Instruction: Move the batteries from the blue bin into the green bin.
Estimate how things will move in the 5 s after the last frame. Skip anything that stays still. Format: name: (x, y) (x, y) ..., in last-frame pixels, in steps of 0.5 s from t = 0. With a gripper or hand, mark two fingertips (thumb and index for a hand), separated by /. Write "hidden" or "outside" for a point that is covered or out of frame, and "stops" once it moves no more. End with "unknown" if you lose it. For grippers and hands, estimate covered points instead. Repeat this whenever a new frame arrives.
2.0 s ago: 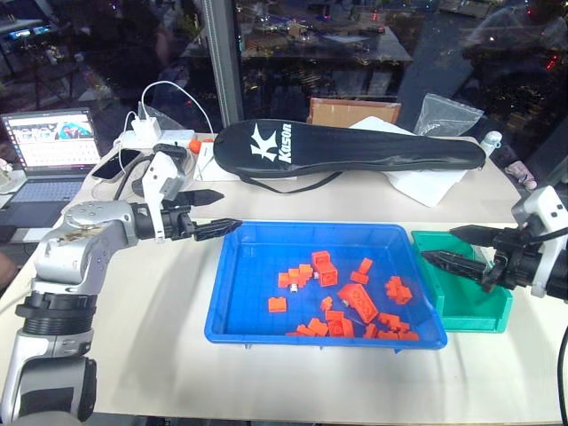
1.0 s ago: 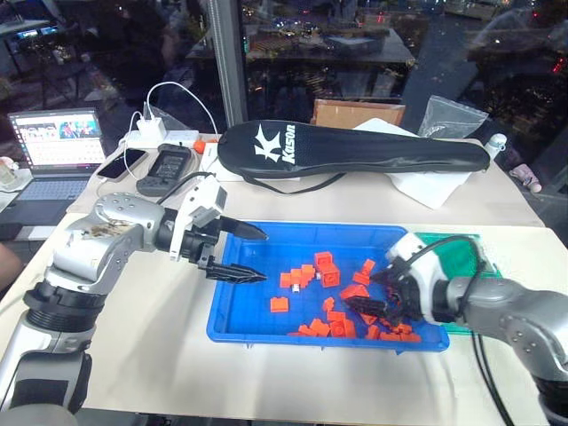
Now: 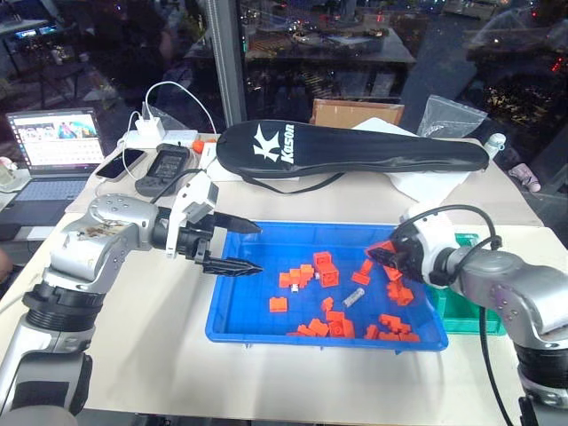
grey battery: (353, 297) (354, 297) (355, 297) (357, 296) (399, 248) (469, 258) (450, 303) (461, 311) hidden hidden (465, 309)
stacked orange block: (326, 269) (326, 269) (326, 269) (326, 269) (330, 270) (325, 269) (325, 269) (325, 269) (330, 267) (350, 257) (372, 256)
flat orange brick: (360, 278) (358, 278) (354, 278) stops
left gripper: (262, 230)/(264, 270) (262, 231)/(264, 271) (263, 234)/(264, 274) (264, 236)/(264, 276) (267, 237)/(266, 277) (272, 238)/(271, 279) (265, 238)/(263, 278) (258, 239)/(256, 278) (254, 241)/(252, 280) (256, 241)/(253, 281) (259, 242)/(255, 282)
right gripper: (380, 245)/(367, 252) (373, 257)/(358, 270) (365, 272)/(348, 292) (359, 288)/(343, 304) (399, 243)/(384, 256) (472, 251)/(454, 266) (446, 237)/(412, 258) (353, 256)/(329, 276) (342, 262)/(322, 277) (360, 255)/(350, 271) (382, 252)/(375, 271)
human hand: outside (40, 239)/(45, 242) (59, 214)/(67, 213) (75, 193)/(86, 189) outside outside (65, 224)/(76, 221) (71, 219)/(82, 215) (72, 215)/(83, 213) (71, 213)/(83, 211) outside

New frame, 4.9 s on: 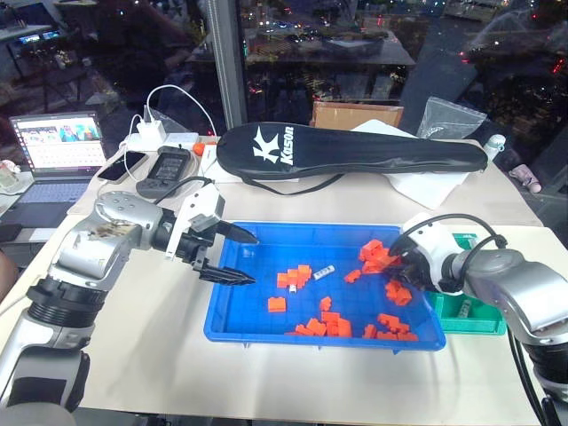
grey battery: (465, 309) hidden hidden hidden hidden (475, 316) (466, 310) (466, 309) (467, 309) hidden hidden
grey battery: (325, 272) (323, 270) (321, 266) (322, 266) (321, 264) (366, 239) (445, 243) (444, 269) (440, 274) hidden hidden
stacked orange block: (375, 255) (361, 262) (350, 267) (348, 266) (349, 265) (353, 266) (348, 264) stops
flat orange brick: (352, 276) (352, 283) (351, 288) (350, 288) (350, 288) (353, 289) (351, 288) stops
small orange brick: (370, 267) hidden hidden (367, 255) (367, 255) (371, 256) (366, 254) (365, 254) (366, 254) hidden hidden
left gripper: (259, 241)/(256, 281) (257, 242)/(254, 283) (255, 243)/(254, 284) (252, 246)/(254, 286) (249, 246)/(253, 286) (263, 234)/(266, 276) (288, 211)/(291, 252) (284, 211)/(287, 251) (246, 236)/(251, 275) (230, 247)/(236, 286) (229, 247)/(234, 285)
right gripper: (389, 251)/(382, 271) (356, 255)/(345, 274) (329, 257)/(314, 279) (323, 246)/(320, 276) (324, 253)/(321, 270) (373, 233)/(370, 244) (454, 237)/(449, 249) (459, 245)/(452, 263) (378, 229)/(372, 261) (316, 247)/(307, 279) (303, 258)/(297, 275)
human hand: outside outside outside outside (16, 255)/(20, 264) (19, 253)/(26, 263) (11, 262)/(18, 277) (11, 263)/(21, 275) (12, 263)/(22, 273) (20, 256)/(27, 265) (21, 252)/(30, 261)

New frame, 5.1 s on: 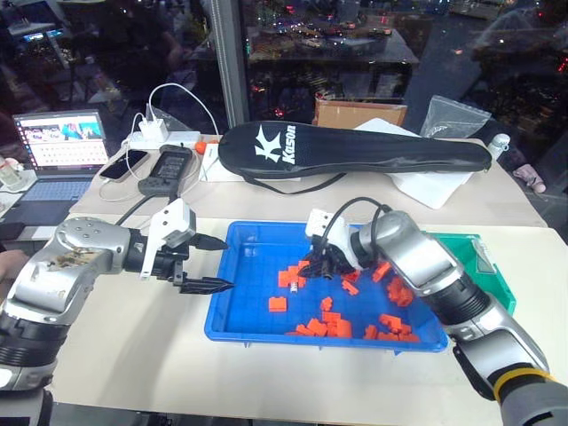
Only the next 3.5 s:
grey battery: (293, 283) (293, 283) (292, 281) (293, 280) (292, 280) (347, 283) (402, 287) (446, 290)
stepped orange block: (295, 274) (305, 264) (306, 265) (309, 265) (318, 264) stops
left gripper: (229, 247)/(234, 285) (233, 247)/(237, 286) (236, 246)/(240, 285) (234, 248)/(240, 286) (235, 248)/(240, 288) (257, 235)/(263, 274) (279, 222)/(285, 260) (295, 210)/(300, 248)
right gripper: (303, 259)/(297, 273) (309, 237)/(304, 249) (286, 267)/(282, 284) (292, 261)/(285, 296) (288, 271)/(284, 296) (351, 271)/(342, 295) (413, 271)/(399, 294) (464, 268)/(445, 288)

